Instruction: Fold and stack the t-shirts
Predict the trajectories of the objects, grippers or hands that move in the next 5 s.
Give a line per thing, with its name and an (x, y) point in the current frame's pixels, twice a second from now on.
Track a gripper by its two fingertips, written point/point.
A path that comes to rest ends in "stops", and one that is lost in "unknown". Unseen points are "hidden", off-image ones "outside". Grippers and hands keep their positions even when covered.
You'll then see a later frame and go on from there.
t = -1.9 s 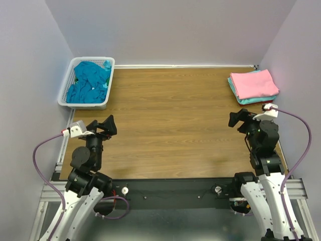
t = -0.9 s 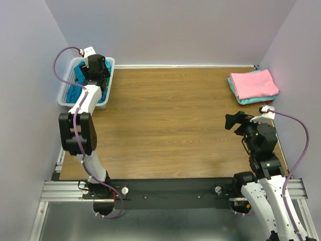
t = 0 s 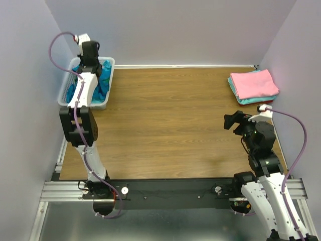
teal t-shirt: (90, 81) (170, 52) (193, 152) (193, 152) (193, 152) (192, 152) (186, 138) (181, 125) (175, 125) (167, 125) (164, 127)
robot's left gripper: (90, 63)/(90, 63) (137, 29)/(138, 29) (122, 100)/(135, 102) (127, 120)/(137, 120) (130, 116)/(139, 116) (103, 114)/(111, 112) stops
robot's right gripper: (226, 115)/(242, 119) (226, 109)/(242, 111) (215, 115)/(229, 116) (202, 132)/(214, 135) (184, 137)/(194, 137) (147, 147)/(156, 144) (140, 112)/(149, 112) (160, 101)/(169, 102) (160, 146)/(165, 145) (130, 147)/(133, 146) (163, 130)/(168, 129)

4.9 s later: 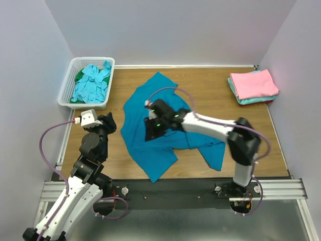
teal t-shirt: (164, 127) (164, 127) (164, 127) (164, 127) (164, 126) (167, 125) (173, 122) (176, 120) (176, 120) (171, 121) (170, 121)
robot's left gripper: (102, 114)/(110, 112) (103, 114)/(111, 112) (104, 114)/(112, 112) (104, 114)/(112, 112) (104, 114)/(112, 112) (105, 114)/(113, 112) (107, 115)/(115, 113) (108, 115)/(116, 113) (108, 115)/(116, 113) (107, 115)/(115, 113) (119, 115)/(127, 114)
robot's right gripper: (146, 140)/(150, 139) (191, 136)/(195, 136) (202, 136)/(206, 137) (203, 140)/(206, 141) (204, 141)/(204, 141) (221, 100)/(221, 100) (235, 82)/(235, 82) (221, 77)/(227, 76) (167, 94)/(173, 93) (149, 100)/(155, 98) (153, 100)/(161, 98)

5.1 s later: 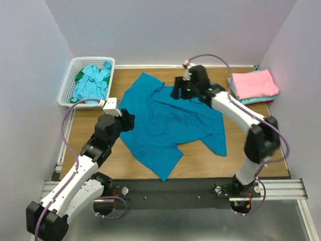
teal t-shirt: (170, 122) (170, 122) (170, 122) (171, 120) (175, 120) (176, 120) (176, 121) (176, 122) (175, 125) stops
robot's left gripper: (125, 115)/(134, 115) (138, 135)/(142, 134) (130, 137)/(133, 136) (127, 131)/(128, 131) (123, 131)/(125, 130) (114, 119)/(122, 116) (104, 115)/(115, 111) (102, 114)/(114, 110) (103, 114)/(114, 110) (105, 115)/(117, 111) (122, 103)/(131, 101)
robot's right gripper: (171, 96)/(180, 95) (212, 124)/(217, 126) (217, 133)/(221, 135) (225, 129)/(228, 132) (235, 125)/(238, 128) (224, 120)/(230, 124) (166, 146)/(171, 142) (153, 162)/(156, 157) (152, 174)/(155, 168) (149, 167)/(152, 161) (184, 128)/(191, 126)

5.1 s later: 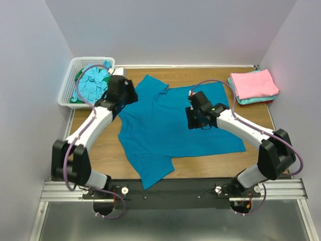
teal t-shirt: (175, 126) (175, 126) (175, 126) (175, 126) (174, 126) (174, 126) (174, 126) (174, 123) (174, 115) (176, 112) (176, 112)
robot's left gripper: (128, 97)/(136, 95) (156, 81)/(158, 81) (155, 87)/(157, 87) (149, 87)/(151, 87) (148, 85)/(153, 84) (135, 74)/(144, 72) (126, 122)/(136, 121) (122, 120)/(131, 118) (120, 107)/(128, 105) (119, 95)/(128, 93) (98, 94)/(113, 90)
robot's right gripper: (188, 127)/(195, 125) (192, 123)/(199, 123) (193, 127)/(199, 127) (194, 127)/(200, 127) (195, 126)/(201, 127) (202, 122)/(210, 123) (206, 116)/(218, 118) (212, 113)/(224, 117) (213, 105)/(225, 109) (214, 97)/(226, 101) (225, 90)/(241, 96)

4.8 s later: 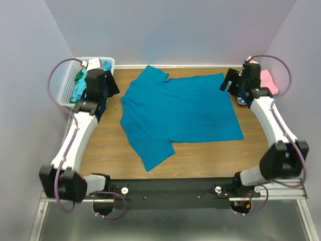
robot's left gripper: (104, 88)/(115, 85) (109, 116)/(123, 112) (119, 138)/(130, 134) (125, 144)/(131, 142) (126, 141)/(131, 139) (128, 140)/(132, 139) (128, 141)/(131, 140) (129, 140)/(129, 140) (129, 140)/(129, 140) (125, 139)/(125, 139) (125, 139)/(125, 139)
robot's right gripper: (222, 87)/(236, 92) (225, 108)/(241, 113) (222, 114)/(237, 120) (221, 118)/(235, 124) (221, 119)/(235, 125) (221, 119)/(236, 125) (222, 119)/(236, 125) (223, 121)/(237, 128) (228, 134)/(240, 140) (241, 136)/(246, 141) (237, 139)/(242, 144)

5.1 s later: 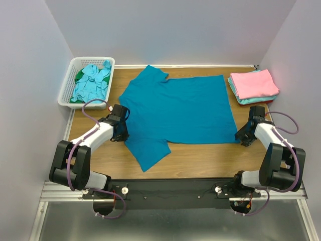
teal t-shirt: (174, 113) (174, 113) (174, 113) (175, 108) (174, 104) (173, 103) stops
robot's left gripper: (125, 139)/(125, 139) (125, 139)/(125, 139) (124, 139)/(124, 139) (126, 124)/(126, 124) (126, 114)/(126, 114) (124, 112)/(124, 112) (124, 111)/(124, 111) (123, 113)/(123, 113) (123, 112)/(123, 112) (116, 106)/(126, 103) (104, 114)/(116, 110)
robot's right gripper: (237, 139)/(242, 144) (239, 141)/(240, 142) (240, 142)/(240, 142) (243, 124)/(243, 124) (240, 112)/(240, 112) (239, 109)/(239, 109) (235, 105)/(235, 105) (234, 106)/(234, 106) (230, 104)/(237, 107) (197, 104)/(207, 105) (148, 130)/(155, 125)

